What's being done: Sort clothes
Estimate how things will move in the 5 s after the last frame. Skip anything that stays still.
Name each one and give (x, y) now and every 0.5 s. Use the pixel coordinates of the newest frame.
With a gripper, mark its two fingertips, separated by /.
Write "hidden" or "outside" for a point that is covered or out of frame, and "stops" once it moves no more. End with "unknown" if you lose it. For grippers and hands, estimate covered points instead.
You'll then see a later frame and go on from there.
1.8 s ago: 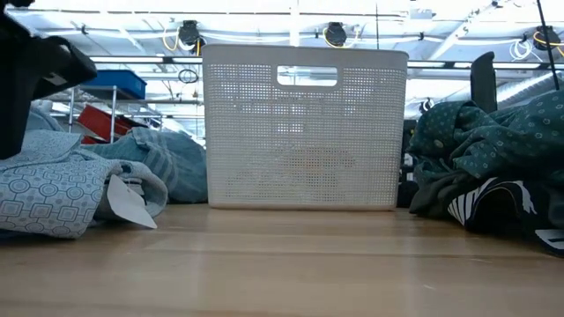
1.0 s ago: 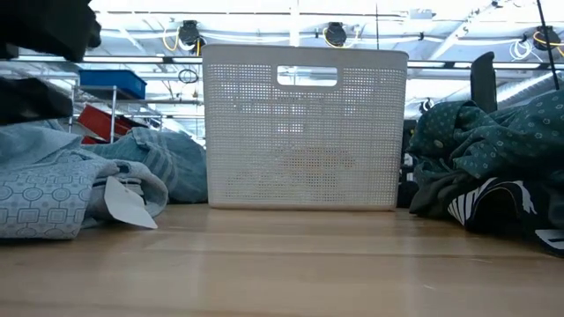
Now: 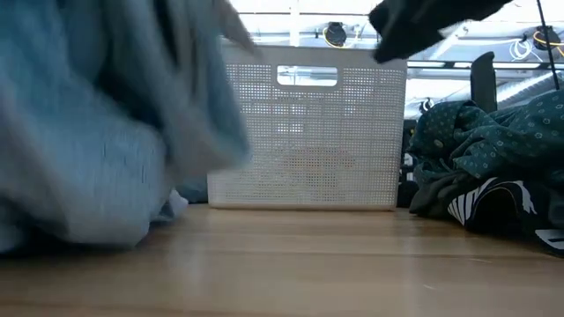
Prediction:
light blue patterned garment: (93, 114) (101, 110) (99, 110) (96, 110) (105, 103) (145, 98) (179, 100) (211, 103) (240, 107) (261, 113) (282, 119)
right gripper: (377, 62)/(371, 19) (318, 71)/(342, 30) (276, 110)/(314, 62) (253, 102)/(250, 76) outside outside outside outside outside outside outside

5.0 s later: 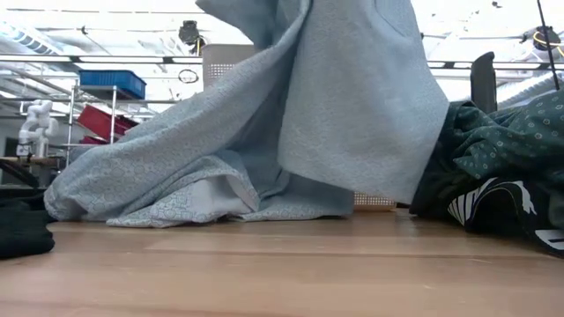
light blue patterned garment: (282, 119) (284, 123) (286, 127) (283, 124) (246, 120) (153, 107) (161, 113) (161, 114) (160, 114) (160, 113) (176, 104)

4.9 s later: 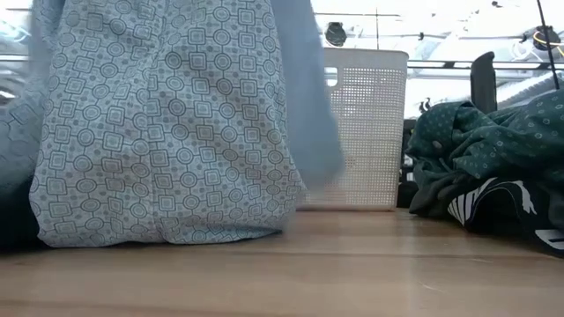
light blue patterned garment: (167, 106) (210, 99) (244, 96) (272, 93) (283, 106) (283, 128) (282, 150) (282, 172) (282, 189) (279, 187) (278, 185)
left gripper: outside outside outside outside outside outside outside outside (127, 79)/(132, 76) (105, 55)/(111, 52) (92, 41)/(99, 37)
right gripper: outside outside outside outside outside outside outside (409, 18)/(404, 12) (437, 71)/(429, 65) (489, 67)/(479, 60) (522, 65)/(506, 57)

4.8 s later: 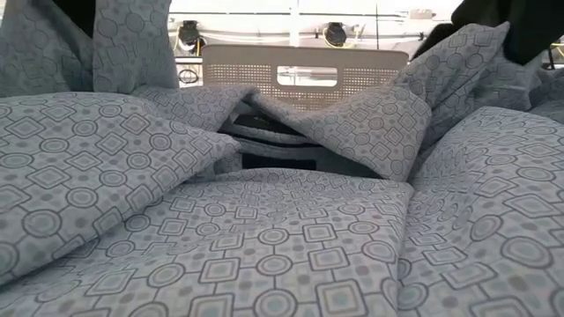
light blue patterned garment: (278, 185) (278, 185) (278, 185) (278, 186) (278, 188) (278, 188) (278, 188) (278, 188) (277, 188) (275, 188) (260, 195)
right gripper: (520, 65)/(509, 56) (524, 66)/(501, 57) (529, 66)/(493, 57) (543, 94)/(493, 84) (536, 108)/(501, 100) (529, 106)/(513, 102) (527, 106)/(515, 102) (525, 106)/(515, 102) (514, 99)/(504, 95) (498, 88)/(487, 83) (471, 207)/(460, 203)

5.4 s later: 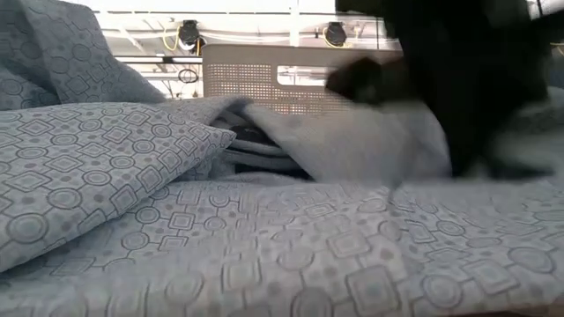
light blue patterned garment: (260, 194) (262, 150) (234, 158) (235, 170) (236, 181) (238, 192) (276, 191) (314, 190) (326, 165) (328, 132) (318, 93)
right gripper: (465, 185)/(456, 180) outside (150, 32)/(160, 37) (115, 63)/(183, 56) (79, 94)/(205, 76) (44, 125)/(227, 95) (133, 157)/(239, 142) (222, 189)/(251, 188) (250, 137)/(264, 139) (261, 79)/(273, 81) outside

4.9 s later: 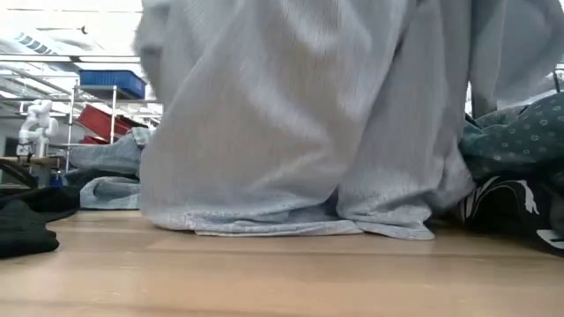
light blue patterned garment: (317, 97) (320, 76) (322, 56) (321, 48) (307, 92) (305, 136) (304, 152) (304, 155) stops
left gripper: outside outside outside outside (187, 13)/(192, 7) (187, 13)/(192, 7) (187, 13)/(192, 7) (187, 13)/(193, 7) (178, 24)/(184, 17) (161, 43)/(170, 33) (152, 54)/(161, 43)
right gripper: outside outside outside outside (313, 28)/(323, 30) (301, 91)/(311, 92) (300, 118)/(315, 118) (293, 116)/(320, 116) outside outside outside

